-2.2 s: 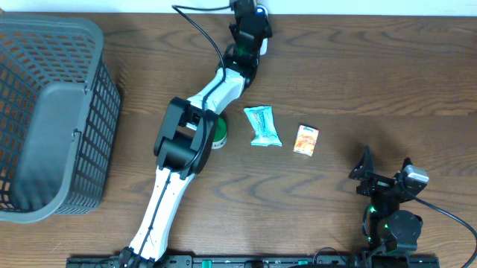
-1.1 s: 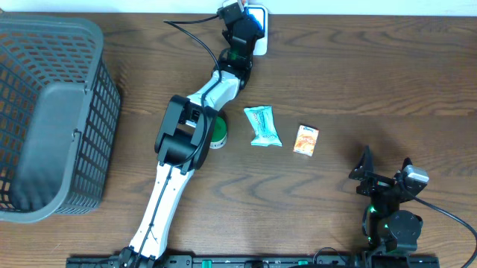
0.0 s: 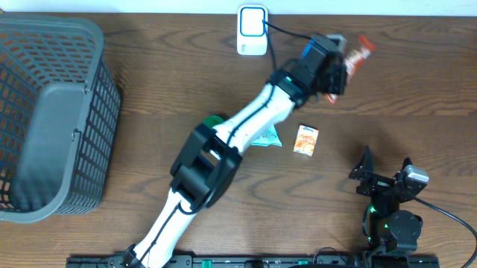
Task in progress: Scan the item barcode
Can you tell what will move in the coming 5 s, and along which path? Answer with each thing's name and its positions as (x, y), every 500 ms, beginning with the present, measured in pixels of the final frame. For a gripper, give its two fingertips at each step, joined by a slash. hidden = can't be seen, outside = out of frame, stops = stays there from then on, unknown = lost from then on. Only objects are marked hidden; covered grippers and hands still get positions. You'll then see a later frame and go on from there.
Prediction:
red candy bar: (349, 69) (350, 98) (342, 109) (342, 109) (342, 109) (343, 110) (344, 112) (366, 122) (451, 153) (474, 169) (474, 170)
robot's left gripper: (348, 69)/(350, 69) (348, 91)/(364, 95) (362, 105)/(390, 117) (262, 5)/(297, 15) (232, 21)/(273, 34) (202, 26)/(246, 38) outside outside/(22, 86) outside/(6, 160) outside/(69, 170) outside/(43, 160)
robot's right gripper: (367, 147)/(404, 158) (369, 147)/(406, 159) (386, 164)/(426, 179) (371, 125)/(404, 138) (332, 82)/(359, 100) (338, 99)/(357, 120) (338, 105)/(350, 119) (358, 122)/(358, 122) (470, 151)/(470, 151) outside (442, 88)/(473, 111)

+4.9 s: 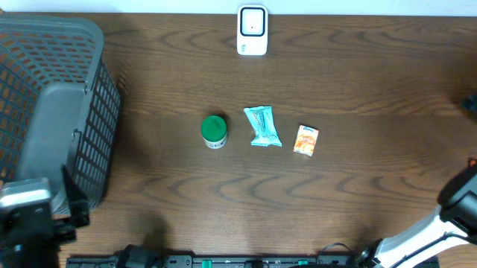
grey plastic basket: (54, 117) (54, 117) (54, 117) (54, 117) (54, 117) (54, 117) (51, 112) (48, 106) stops
robot's left gripper: outside/(62, 167) outside/(37, 162) outside/(47, 197) outside/(53, 212) (8, 222)/(75, 197) (37, 191)/(88, 169) (54, 178)/(100, 157) (95, 164)/(138, 155) (121, 162)/(163, 165) (128, 173)/(168, 177) (131, 183)/(170, 186)
robot's right gripper: (472, 105)/outside (335, 90)/(369, 99) (290, 113)/(300, 112) (290, 151)/(293, 151) (309, 142)/(331, 142) (293, 141)/(327, 146) (296, 139)/(322, 143) (300, 137)/(318, 140) (304, 138)/(316, 139) (298, 131)/(323, 135) (295, 131)/(326, 135)

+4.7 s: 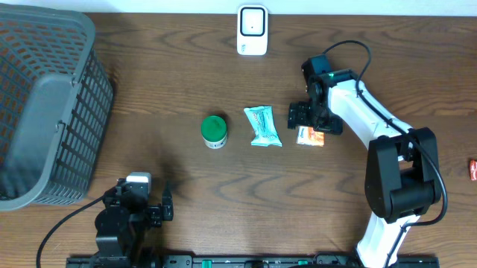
small orange and white packet: (311, 136) (313, 136) (315, 147) (305, 154) (279, 101) (261, 46) (259, 21) (261, 20) (255, 19) hidden (396, 83)
robot's right gripper: (293, 126)/(324, 130) (302, 130)/(325, 132) (306, 142)/(323, 144) (293, 152)/(309, 155) (271, 95)/(284, 96) (238, 49)/(252, 47) (253, 16)/(266, 15) (255, 13)/(267, 13) (245, 17)/(258, 15) (255, 21)/(266, 18) (347, 55)/(366, 54)

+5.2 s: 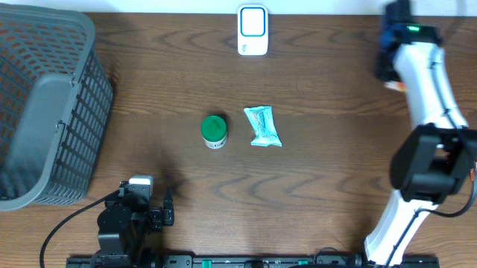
small orange and white packet: (396, 83) (471, 132) hidden hidden hidden hidden hidden hidden hidden hidden hidden
teal pouch: (262, 126) (262, 126) (262, 126) (262, 126) (262, 126) (263, 127) (266, 129) (264, 120) (267, 108) (268, 105) (262, 114)
robot's right gripper: (403, 77)/(422, 80) (474, 113)/outside (391, 81)/(422, 96) (269, 104)/(302, 104) (247, 120)/(274, 109) (254, 128)/(268, 121) (263, 131)/(263, 131) (266, 110)/(266, 110) (266, 90)/(266, 91) (262, 101)/(262, 101) (258, 113)/(258, 113)

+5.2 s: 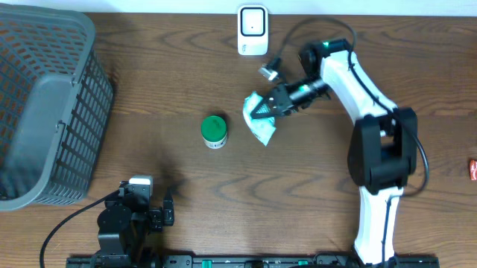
teal pouch: (259, 118) hidden hidden hidden hidden (367, 70) (451, 103) (447, 119) stops
robot's right gripper: (253, 116)/(253, 116) (237, 67)/(238, 66) (242, 25)/(242, 24) (238, 10)/(239, 9) (264, 33)/(265, 32) (377, 63)/(378, 62) (456, 100)/(458, 100) (445, 107)/outside (347, 62)/(374, 82) (227, 96)/(263, 99) (205, 107)/(243, 107)

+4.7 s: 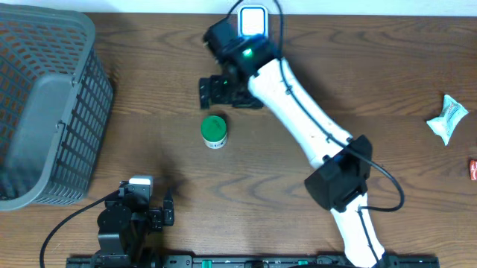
white jar with green lid: (214, 132) (214, 132) (214, 132) (214, 132) (214, 132) (215, 132) (216, 132) (216, 132) (218, 134) (224, 132) (230, 131)
robot's left gripper: (131, 183)/(170, 187) (127, 183)/(166, 186) (114, 169)/(156, 169) (115, 154)/(158, 156) (128, 153)/(169, 159) stops
robot's right gripper: (205, 105)/(243, 106) (204, 109)/(241, 109) (196, 119)/(232, 116) (197, 126)/(232, 122) (195, 130)/(230, 127) (202, 139)/(231, 138) (206, 140)/(227, 140) (206, 140)/(227, 140) (209, 143)/(230, 141) (224, 150)/(246, 146) (219, 140)/(245, 133)

